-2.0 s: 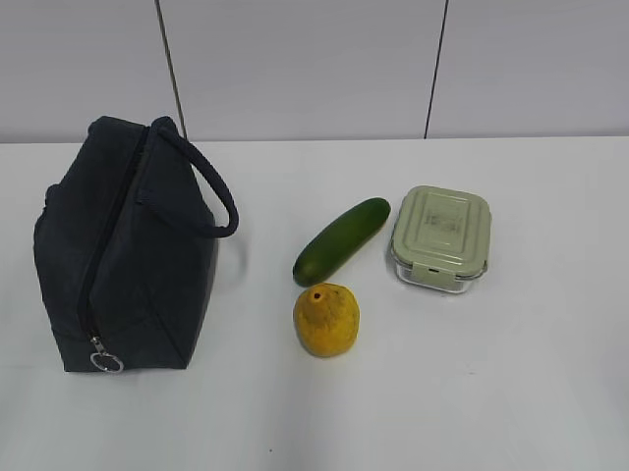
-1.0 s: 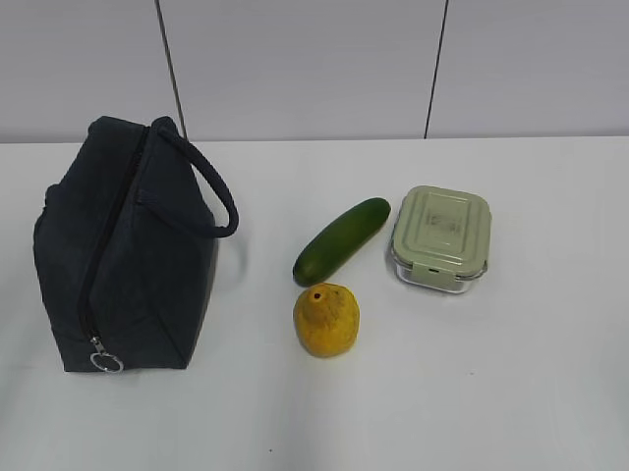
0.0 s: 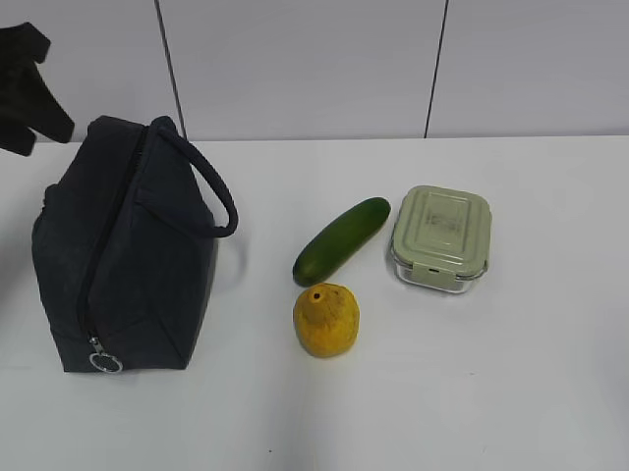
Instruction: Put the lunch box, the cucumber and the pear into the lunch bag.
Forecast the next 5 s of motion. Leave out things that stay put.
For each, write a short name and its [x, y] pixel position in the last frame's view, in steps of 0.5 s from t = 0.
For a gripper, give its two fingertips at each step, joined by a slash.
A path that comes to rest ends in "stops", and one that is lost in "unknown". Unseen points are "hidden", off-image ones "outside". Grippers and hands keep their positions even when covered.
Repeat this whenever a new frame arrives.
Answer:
robot's left gripper: [37, 143]/[68, 132] [86, 164]/[106, 157] [104, 161]/[104, 161] stops
robot's right gripper: outside outside outside outside outside outside outside [527, 217]/[578, 228] [483, 218]/[519, 237] [468, 241]/[493, 263] [462, 227]/[485, 250]

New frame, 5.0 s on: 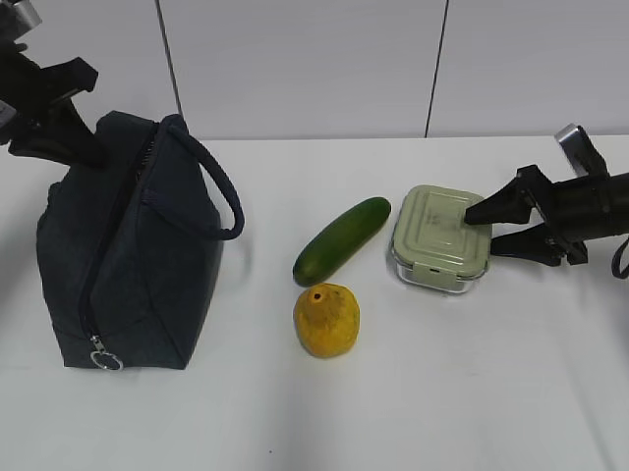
dark blue lunch bag: [133, 245] [133, 247] [133, 248] [133, 250] [143, 244] [152, 238] [161, 232] [166, 228] [164, 228] [162, 230] [164, 237]
lunch box with green lid: [441, 238] [441, 238] [441, 238] [440, 235] [436, 186] [431, 137] [386, 93] [248, 98] [216, 162] [236, 180] [215, 202]
robot's left gripper: [105, 161]/[106, 161] [105, 162]/[106, 162] [106, 163]/[107, 163] [106, 165]/[107, 165] [110, 163]/[110, 163] [122, 153]/[122, 152] [136, 139]/[137, 139] [139, 135]/[139, 134] [139, 135]/[140, 134] [143, 135]/[143, 134] [156, 138]/[156, 138]
robot's right gripper: [462, 229]/[485, 252] [461, 228]/[484, 250] [458, 236]/[481, 259] [455, 239]/[471, 258] [453, 238]/[467, 257] [455, 185]/[468, 206] [406, 73]/[422, 100] [255, 78]/[282, 109] [249, 161]/[279, 181] [251, 165]/[284, 179] [219, 195]/[255, 206]

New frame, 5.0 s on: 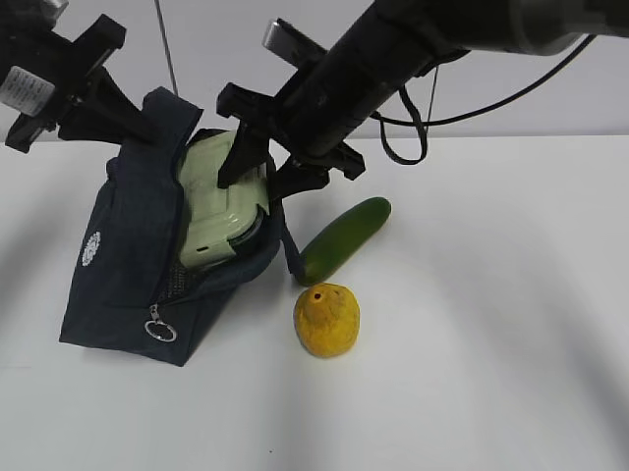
dark blue lunch bag: [165, 236] [145, 241] [129, 241] [131, 241] [145, 236] [163, 229] stops
lunch box with green lid: [218, 200] [181, 219] [155, 240] [154, 254] [169, 258] [187, 255] stops
robot's left gripper: [156, 138]/[156, 137] [154, 141]/[154, 141] [150, 144]/[151, 144] [149, 146]/[149, 145] [162, 130]/[163, 129] [170, 119]/[170, 118] [168, 123]/[169, 122] stops
robot's right gripper: [223, 191]/[258, 201] [159, 209]/[196, 220] [111, 212]/[150, 230] [154, 211]/[198, 228] [280, 169]/[320, 166] [339, 171]/[379, 158] [353, 214]/[401, 203] [333, 218]/[381, 231] [320, 231]/[361, 250] [313, 240]/[352, 262] [316, 242]/[346, 257]

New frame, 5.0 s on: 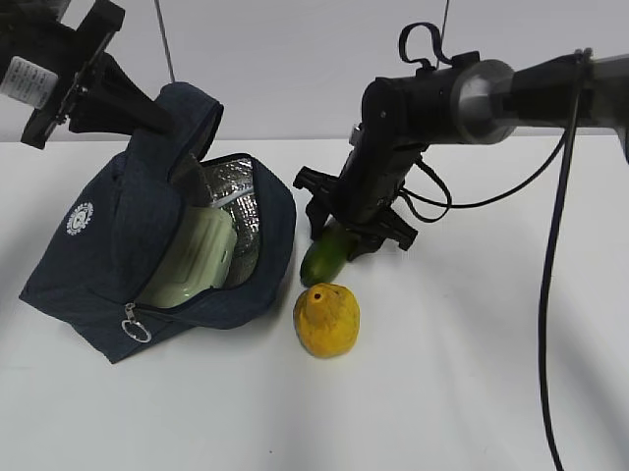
green cucumber: [336, 240] [333, 149] [280, 131] [233, 198] [179, 238] hidden hidden hidden hidden hidden hidden
yellow pear: [326, 320] [326, 320] [326, 320] [326, 320] [326, 320] [326, 320] [326, 320] [326, 320] [326, 320] [329, 315] [325, 248]
robot's right gripper: [316, 241]/[347, 255] [307, 151]/[343, 151] [264, 142]/[302, 145] [212, 219]/[253, 217] [141, 215]/[199, 220] [219, 236]/[266, 231] [327, 213]/[373, 188] [330, 300]/[369, 252] [312, 332]/[349, 288] [319, 316]/[340, 290] [339, 301]/[355, 279]

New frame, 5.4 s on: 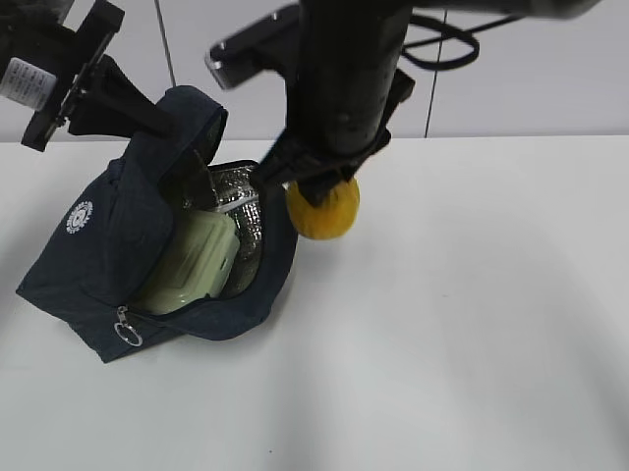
dark blue lunch bag: [163, 235] [164, 236] [165, 236] [166, 236] [166, 236] [166, 236] [183, 226] [229, 194] [275, 179] [274, 200] [261, 202]
lunch box with green lid: [186, 262] [185, 262] [185, 262] [185, 262] [185, 262] [185, 262] [201, 254] [245, 223] [286, 199] [283, 210] [264, 219]
yellow pear: [322, 200] [297, 225] [273, 249] [248, 274] [247, 275] [247, 275] [249, 265] [266, 234] [287, 238] [271, 248] [251, 252]
robot's left gripper: [169, 131]/[170, 130] [170, 131]/[170, 131] [170, 131]/[170, 131] [170, 131]/[170, 131] [170, 131]/[170, 131] [170, 132]/[170, 131] [170, 132]/[170, 132] [190, 106]/[190, 106] [233, 109]/[233, 109] [246, 133]/[246, 133] [215, 124]/[215, 124]
robot's right gripper: [313, 192]/[335, 171] [220, 187]/[244, 171] [182, 211]/[229, 178] [272, 204]/[319, 181] [280, 213]/[323, 206] [278, 260]/[312, 253] [287, 254]/[288, 254] [319, 160]/[321, 160] [350, 99]/[352, 99] [334, 142]/[335, 142] [322, 148]/[323, 148]

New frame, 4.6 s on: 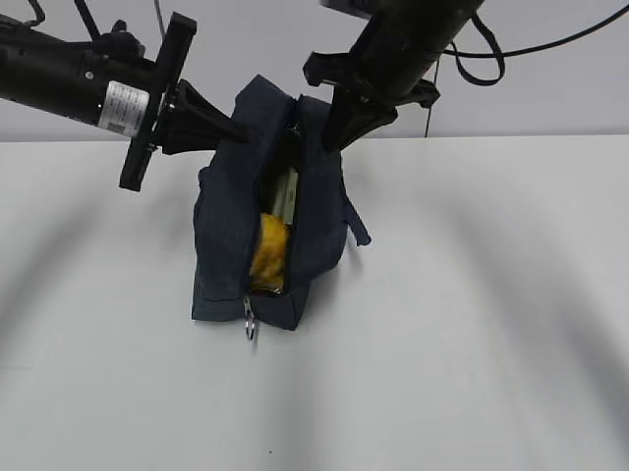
dark blue lunch bag: [272, 206] [258, 201] [257, 203] [249, 209] stops
lunch box with green lid: [280, 214] [260, 221] [259, 221] hidden hidden hidden hidden hidden hidden hidden hidden
yellow pear: [266, 249] [247, 253] [246, 255] [238, 257] [238, 257] hidden [238, 257] stops
robot's left gripper: [249, 140]/[249, 139] [210, 121]/[210, 120] [209, 122]/[212, 114] [162, 110]/[173, 75] [49, 97]/[76, 74] outside/[9, 69] outside/[22, 117] outside/[23, 115] outside/[24, 109] stops
robot's right gripper: [327, 151]/[329, 151] [317, 144]/[319, 144] [295, 142]/[328, 143] [313, 95]/[352, 91] [266, 138]/[307, 107] [220, 233]/[264, 187] [214, 371]/[252, 311] [235, 369]/[276, 315] [237, 372]/[276, 319] [209, 364]/[247, 318] [231, 358]/[260, 322]

